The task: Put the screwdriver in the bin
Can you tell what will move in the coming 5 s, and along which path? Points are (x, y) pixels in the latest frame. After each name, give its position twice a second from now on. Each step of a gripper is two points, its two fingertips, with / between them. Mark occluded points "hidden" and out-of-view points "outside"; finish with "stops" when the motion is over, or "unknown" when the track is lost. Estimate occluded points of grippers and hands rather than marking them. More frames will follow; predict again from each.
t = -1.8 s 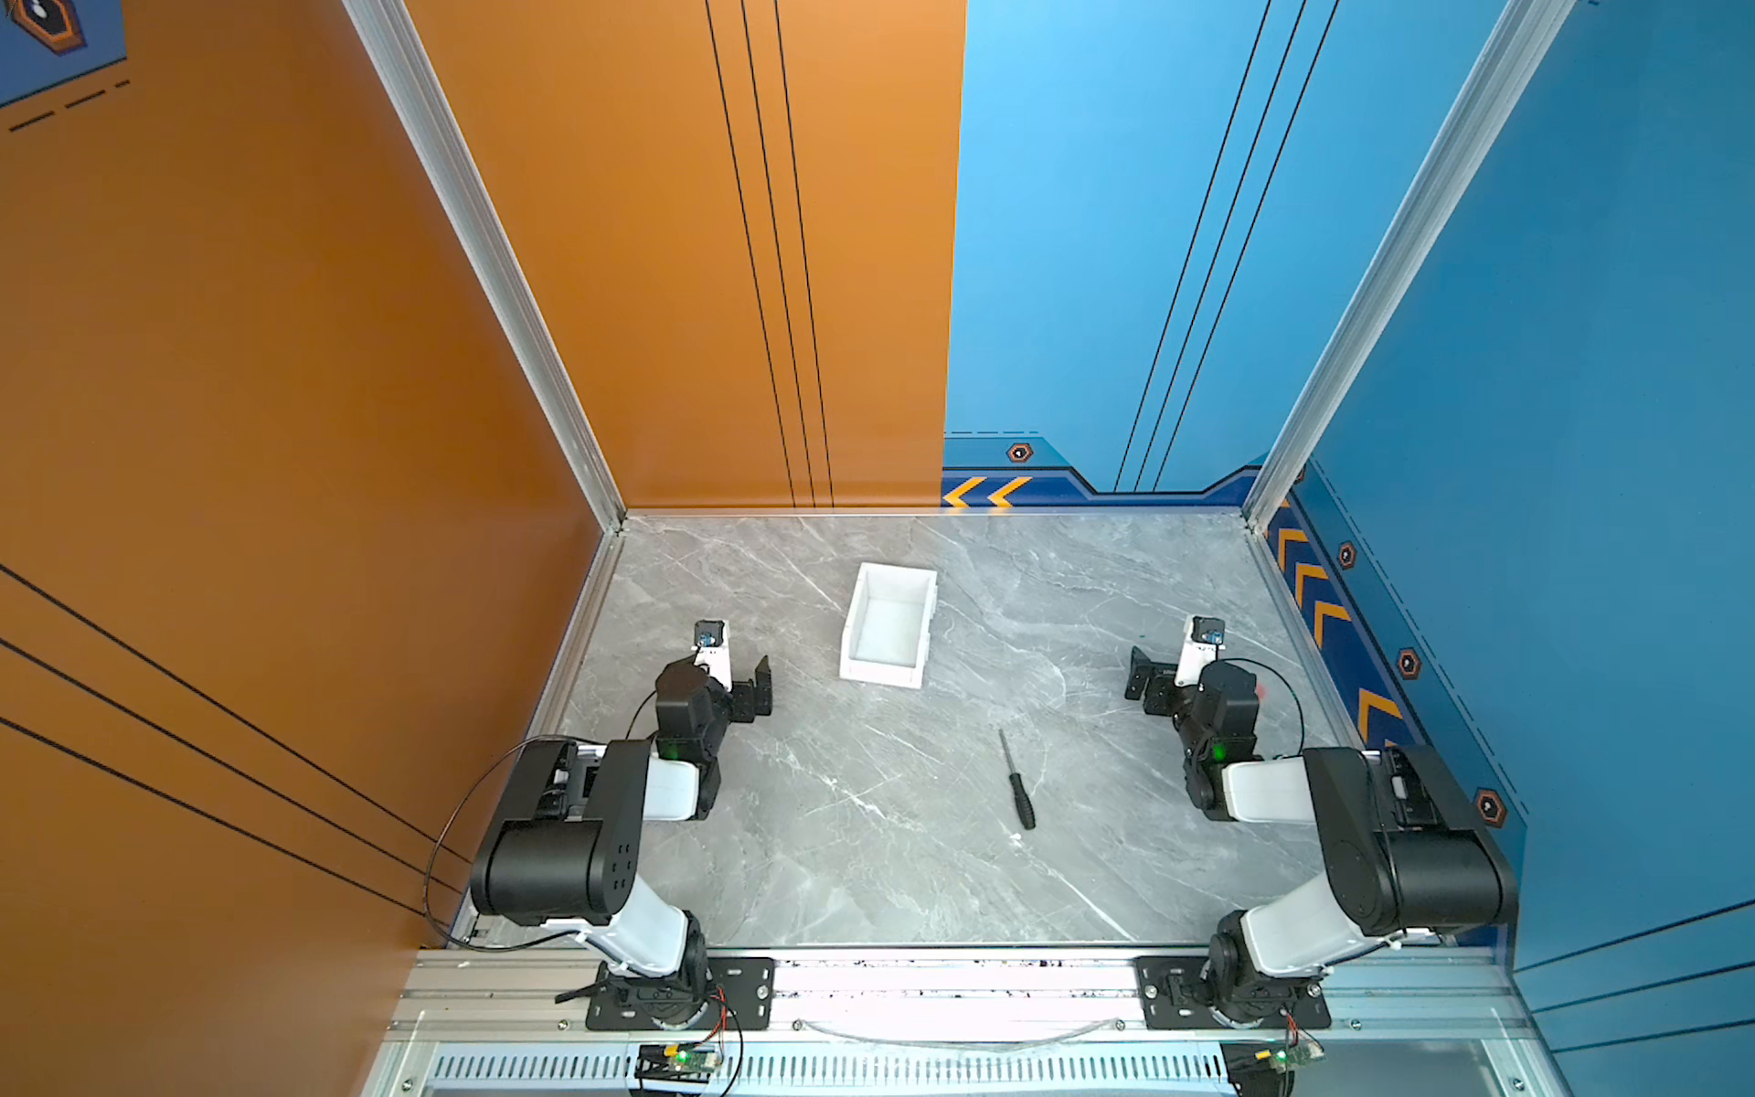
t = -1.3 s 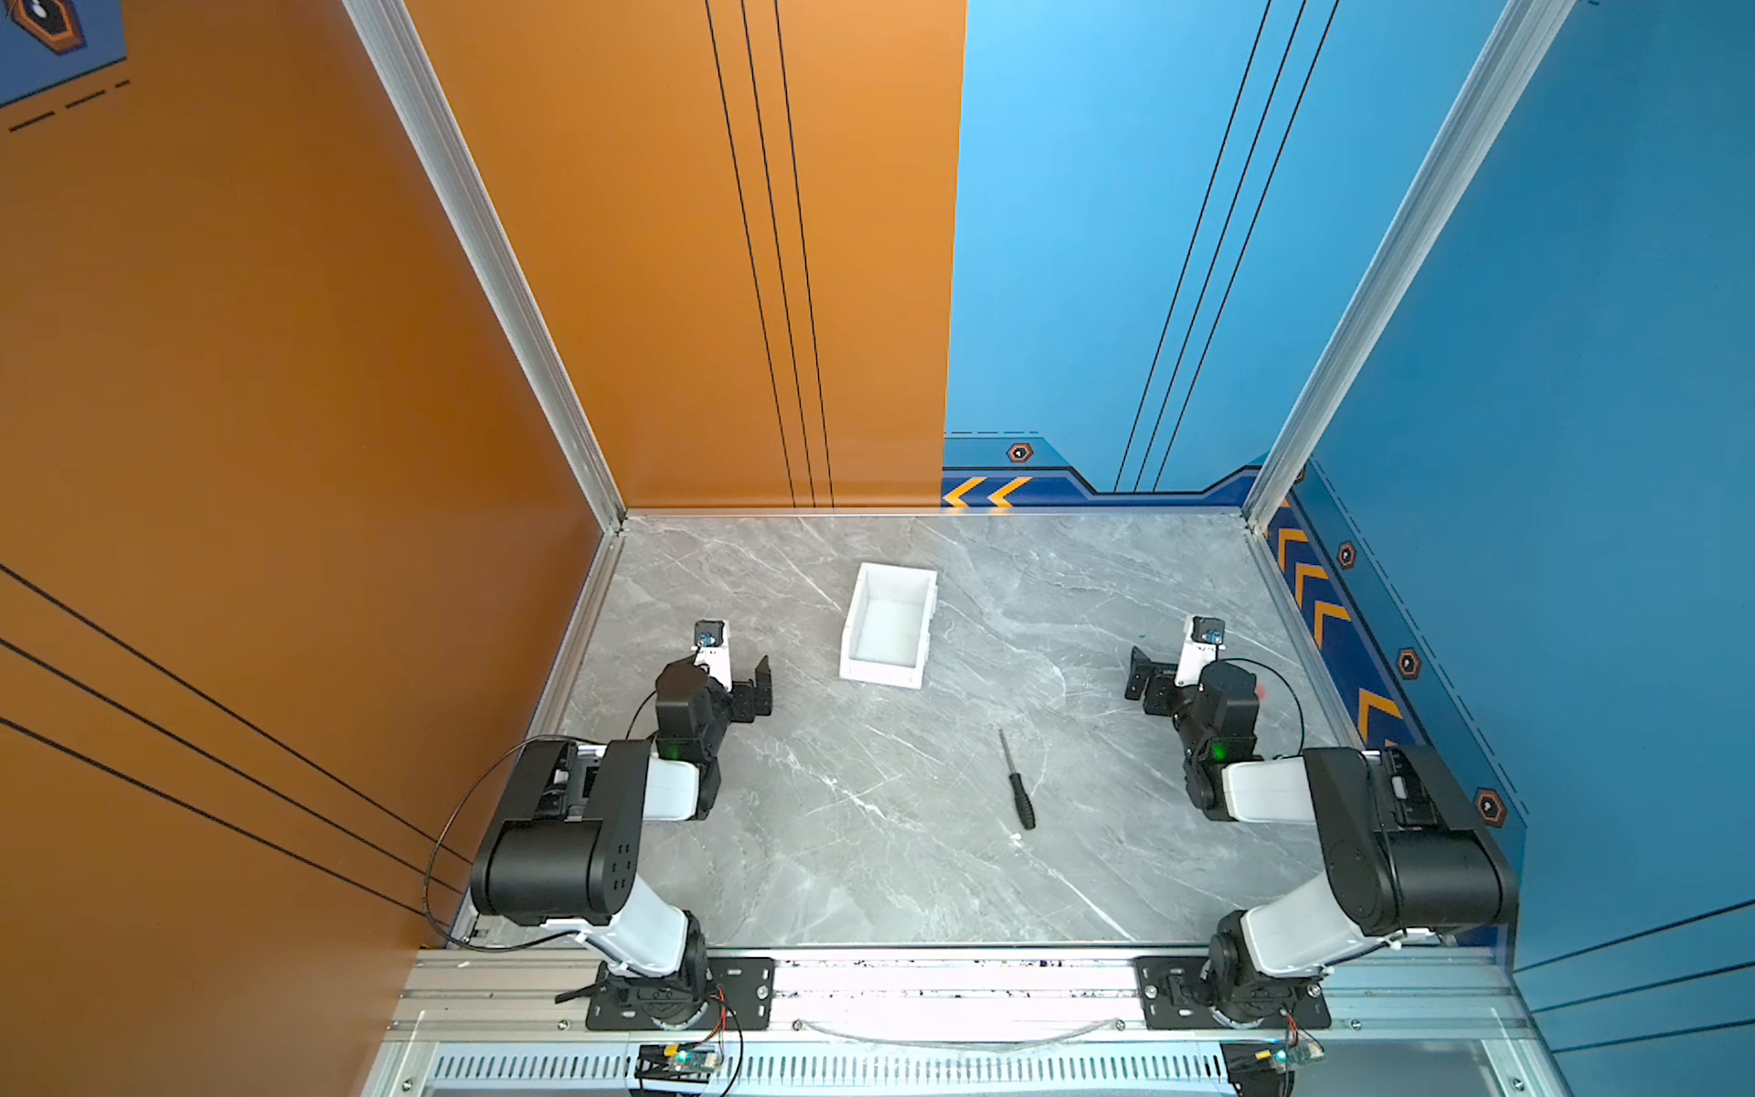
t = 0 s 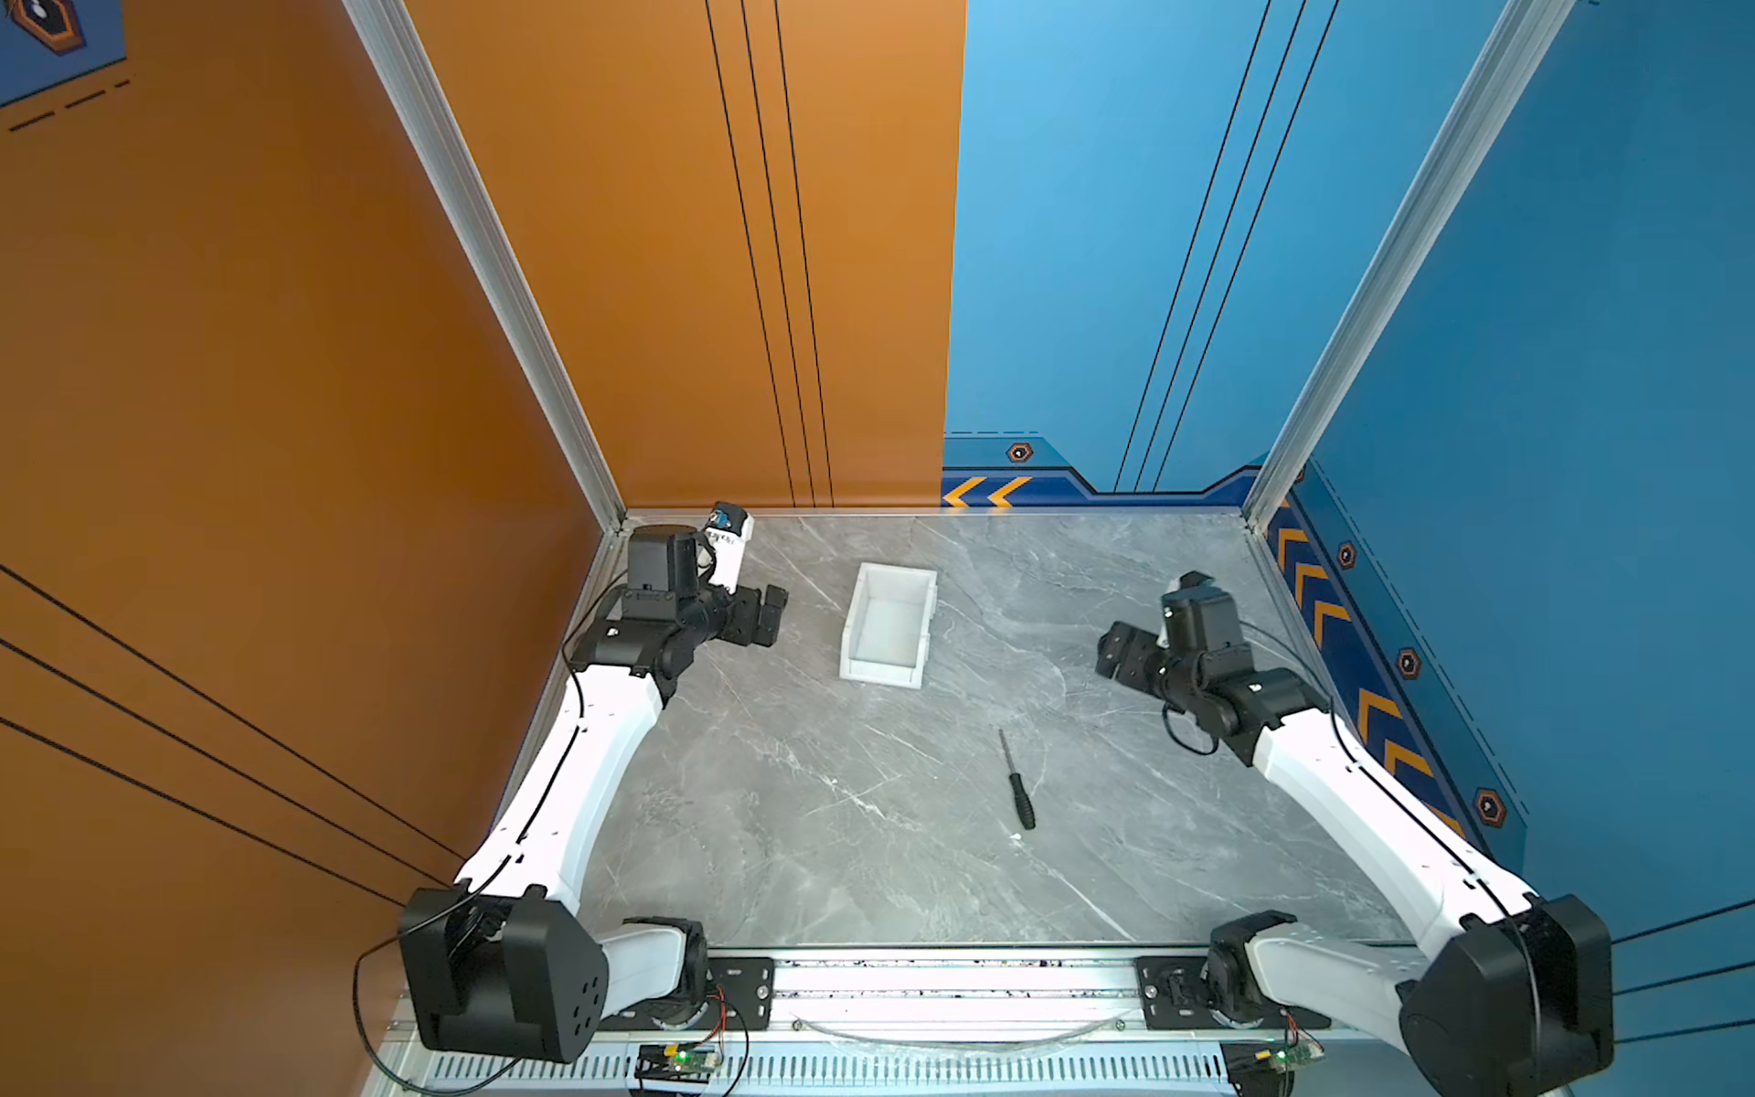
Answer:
left gripper: (784, 592)/(771, 639) (795, 618)/(779, 665) (806, 644)/(787, 691) (806, 644)/(787, 691) (806, 646)/(786, 693) (803, 653)/(784, 700) stops
right gripper: (1100, 666)/(1116, 628) (1056, 736)/(1078, 716) (1012, 806)/(1039, 804) (1009, 805)/(1036, 802) (1007, 801)/(1032, 799) (1002, 781)/(1019, 778) (950, 711)/(966, 710) (899, 642)/(913, 642) (878, 626)/(892, 626) stops

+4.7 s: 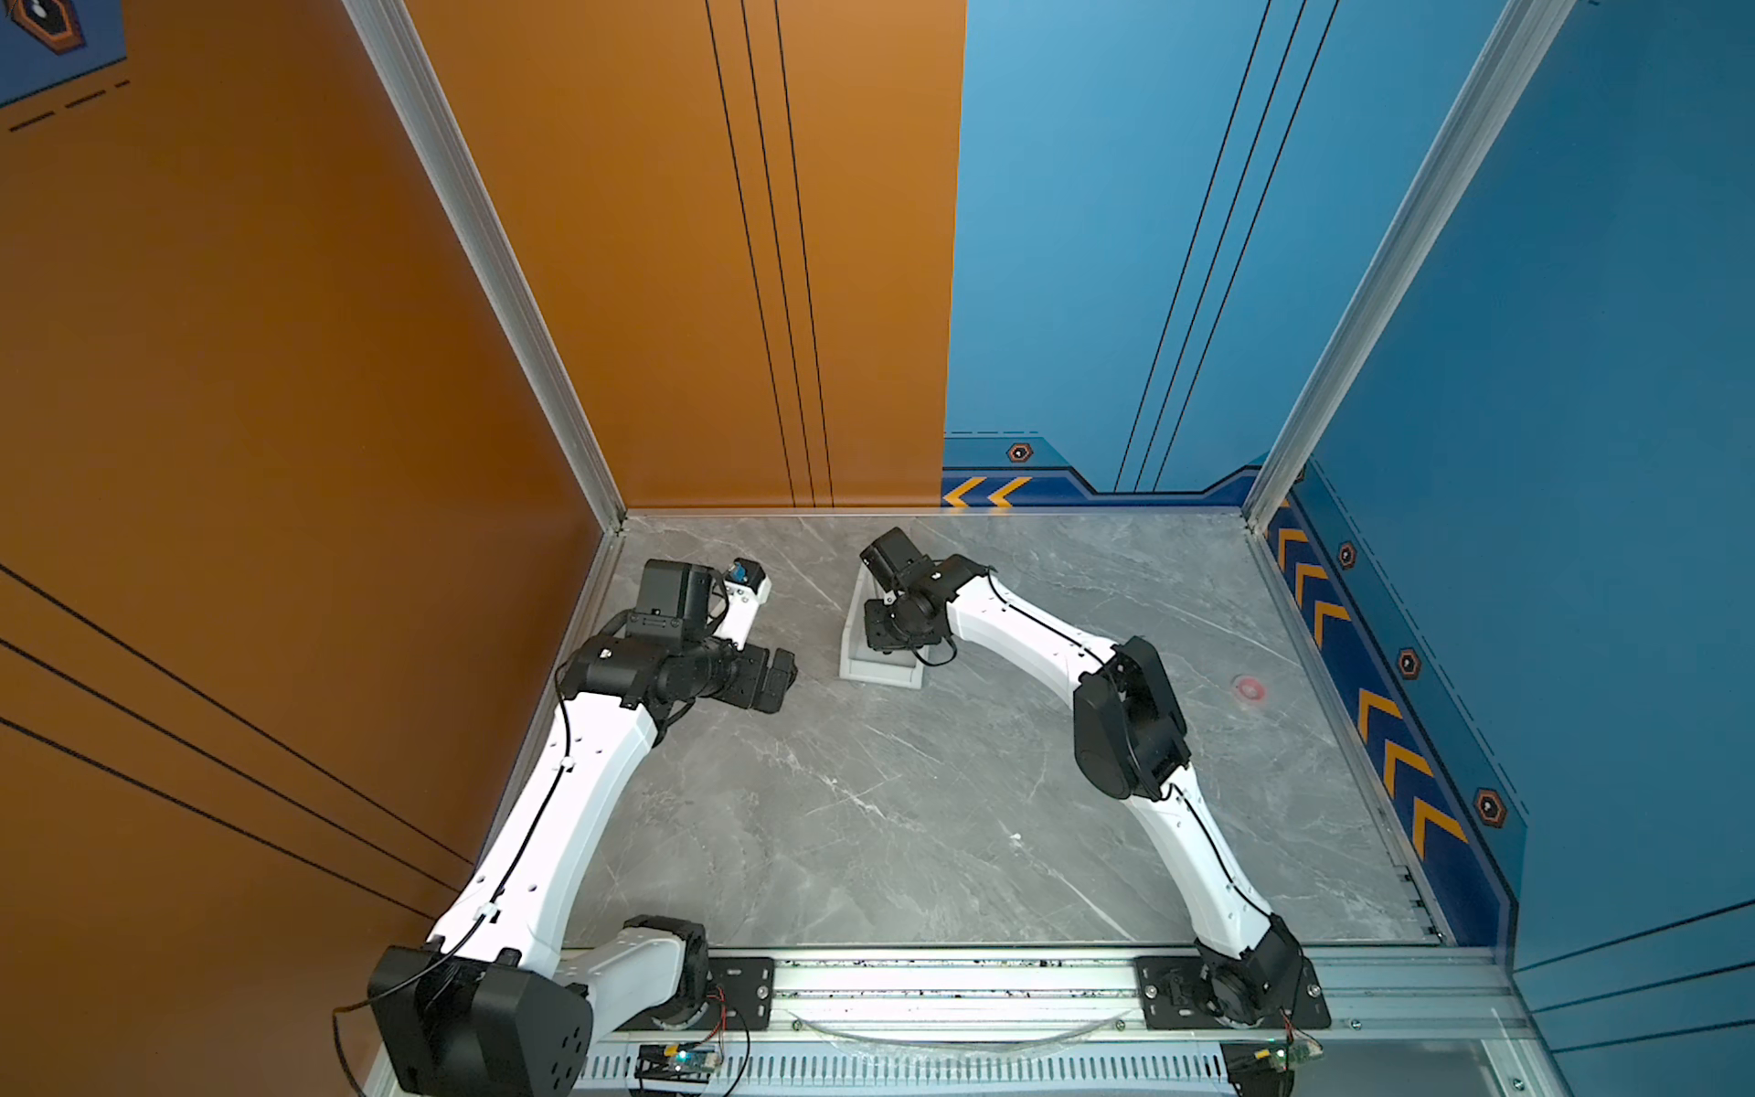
left gripper: (795, 658)/(776, 708) (794, 658)/(775, 708) (793, 658)/(773, 708) (793, 658)/(773, 708) (793, 642)/(779, 688) (781, 640)/(772, 686) (764, 640)/(759, 682) (755, 655)/(700, 671) (748, 658)/(674, 663) (749, 654)/(677, 658) (757, 650)/(685, 654)
right gripper: (875, 634)/(888, 634) (873, 637)/(891, 637) (872, 641)/(894, 641) (874, 606)/(901, 606) (927, 587)/(960, 587) (1044, 630)/(1090, 638) (1150, 658)/(1208, 672) (1165, 658)/(1232, 674) (1164, 661)/(1236, 676) (1143, 652)/(1216, 664) (1131, 646)/(1205, 655)

